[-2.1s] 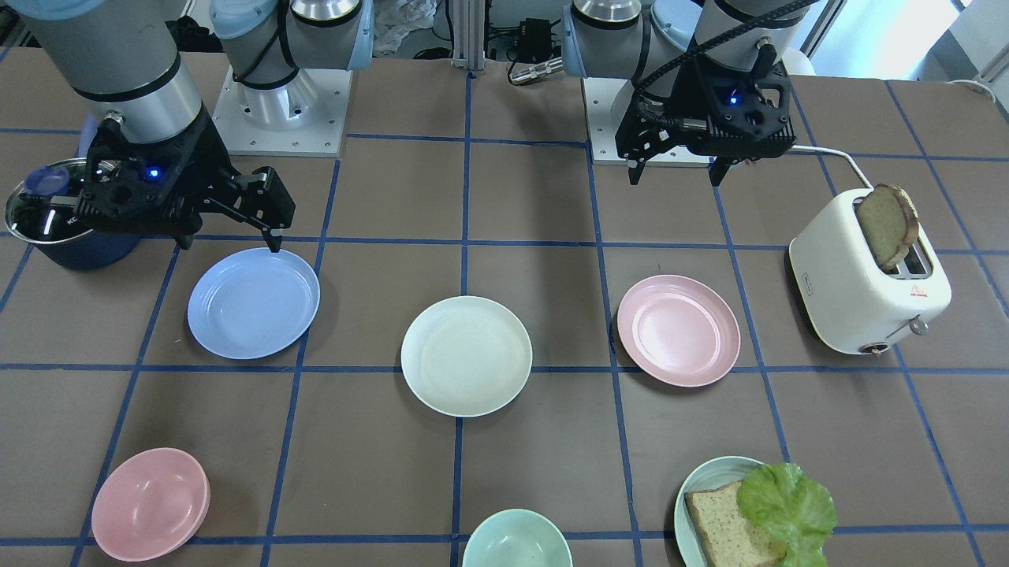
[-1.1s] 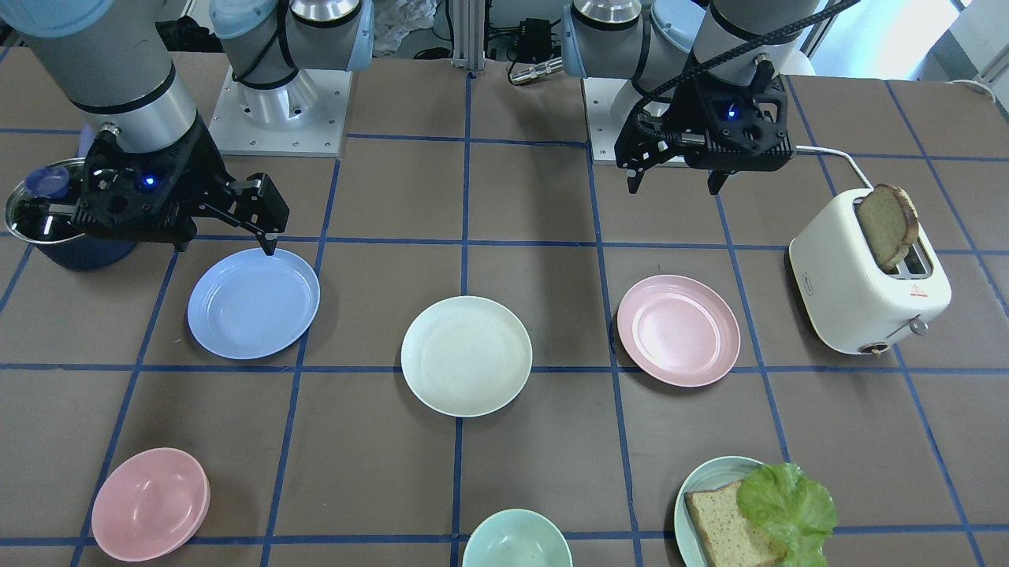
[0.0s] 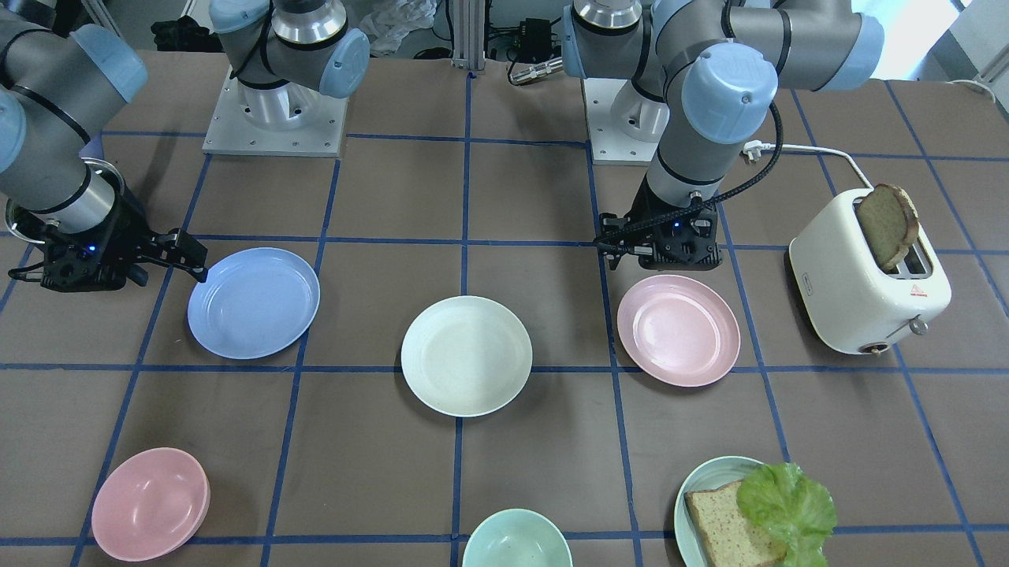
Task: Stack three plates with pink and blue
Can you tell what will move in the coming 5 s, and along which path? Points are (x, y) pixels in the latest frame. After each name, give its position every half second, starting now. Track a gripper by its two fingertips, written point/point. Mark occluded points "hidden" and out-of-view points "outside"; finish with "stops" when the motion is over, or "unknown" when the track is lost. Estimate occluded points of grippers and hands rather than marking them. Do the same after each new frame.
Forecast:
blue plate: (254, 302) (254, 302) (254, 302) (254, 302) (256, 298) (253, 294) (242, 294) (231, 294) (221, 294) (212, 293) (212, 294)
pink plate: (678, 329) (678, 329) (678, 329) (678, 329) (678, 329) (679, 330) (683, 334) (689, 336) (698, 338) (706, 340) (671, 346)
robot's left gripper: (659, 264)/(613, 264) (645, 282)/(613, 281) (643, 300)/(612, 299) (642, 320)/(611, 319) (641, 328)/(613, 328) (637, 330)/(612, 331) (629, 335)/(619, 335) (630, 335)/(626, 336) (640, 336)/(637, 336) (648, 334)/(645, 334) (630, 339)/(627, 340)
robot's right gripper: (204, 279)/(148, 282) (215, 279)/(169, 282) (219, 287)/(178, 291) (222, 292)/(181, 297) (210, 297)/(198, 298) (202, 297)/(199, 298) (189, 294)/(186, 295) (168, 294)/(166, 294) (150, 293)/(148, 293) stops

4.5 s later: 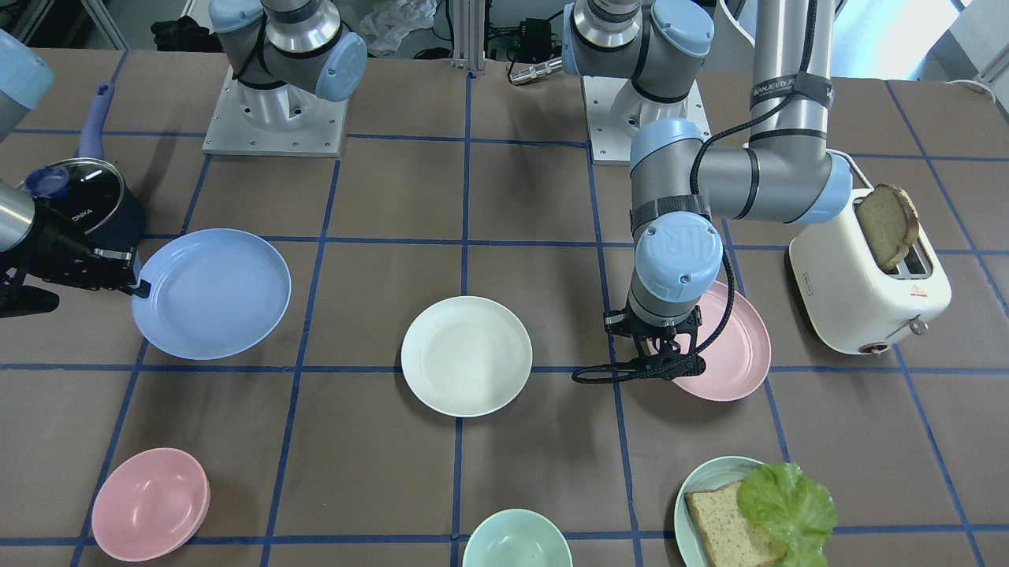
pink plate: (706, 340) (670, 347) (633, 353) (595, 356) (554, 350) (513, 343) (489, 343) (480, 347) (471, 351) stops
robot's left gripper: (648, 334)/(645, 334) (628, 340)/(626, 340) (565, 349)/(562, 349) (501, 356)/(498, 356) (455, 349)/(452, 349) (439, 334)/(436, 334) (424, 339)/(421, 339) (416, 344)/(414, 344) stops

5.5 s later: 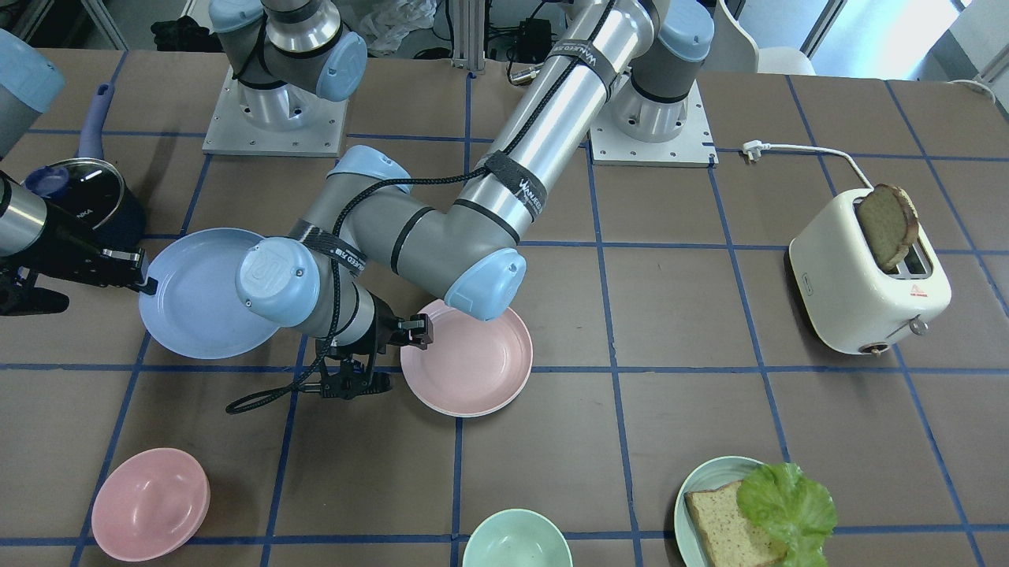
blue plate: (216, 293) (216, 293) (270, 303) (330, 315) (375, 327) (419, 339) (455, 349) (465, 354) stops
robot's left gripper: (424, 345)/(393, 349) (437, 328)/(377, 336) (490, 312)/(418, 321) (571, 280)/(495, 287) (647, 244)/(575, 248) (703, 209)/(636, 210) (733, 176)/(669, 178) (743, 165)/(680, 164) (756, 180)/(689, 179) (746, 190)/(679, 186) (747, 192)/(680, 189)
robot's right gripper: (154, 289)/(152, 289) (155, 289)/(152, 289) (189, 293)/(186, 293) (266, 303)/(264, 303) (341, 321)/(338, 321) (385, 325)/(383, 325) (401, 329)/(399, 329) (410, 337)/(396, 334) (404, 349)/(345, 344) (332, 318)/(258, 318) (275, 230)/(194, 229)

